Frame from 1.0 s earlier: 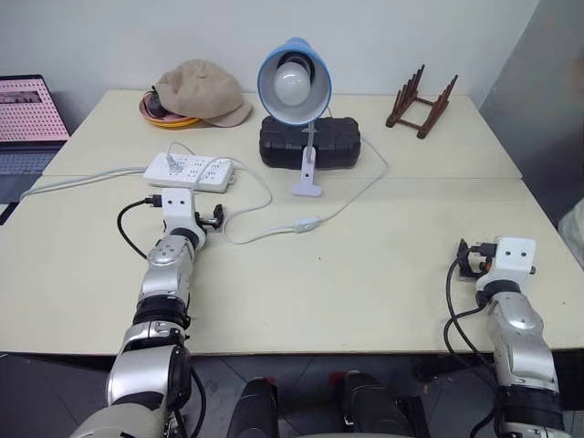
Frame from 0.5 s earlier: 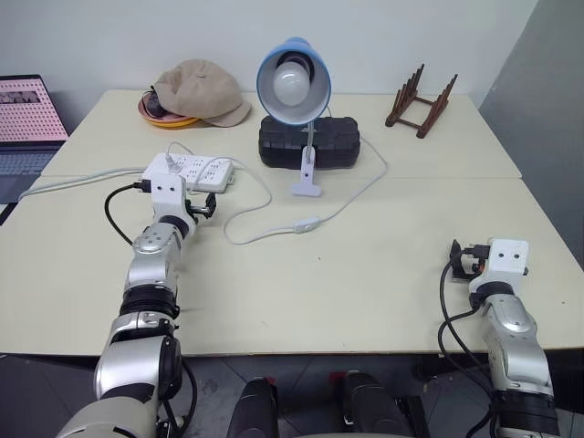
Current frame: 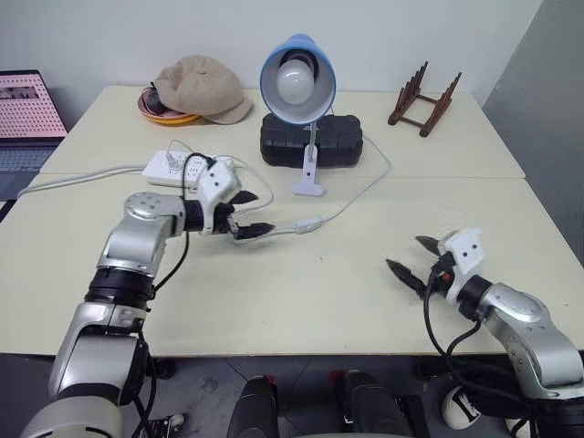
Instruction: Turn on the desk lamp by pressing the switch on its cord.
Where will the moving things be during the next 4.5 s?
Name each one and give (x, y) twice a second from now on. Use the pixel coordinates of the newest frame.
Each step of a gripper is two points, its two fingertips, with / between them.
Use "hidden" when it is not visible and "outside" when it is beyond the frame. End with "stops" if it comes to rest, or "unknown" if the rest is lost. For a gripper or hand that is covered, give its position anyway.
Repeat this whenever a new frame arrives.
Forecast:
white inline cord switch: (308, 224) (308, 224) (309, 224) (318, 224) (336, 222) (354, 224) (355, 224) (343, 227) (328, 231) (314, 235)
left gripper: (258, 197)/(276, 226) (298, 217)/(305, 249) (305, 218)/(309, 237) (311, 225)/(313, 233) (330, 231)/(333, 235) (344, 236)/(346, 241) (348, 235)/(349, 239) (336, 235)/(338, 240) (321, 234)/(324, 242) (307, 234)/(310, 244)
right gripper: (385, 259)/(414, 237) (360, 281)/(387, 255) (367, 280)/(395, 257) (361, 268)/(384, 250) (345, 244)/(355, 241) (339, 226)/(342, 224) (344, 224)/(348, 223) (345, 243)/(355, 233) (347, 265)/(366, 246) (349, 287)/(377, 258)

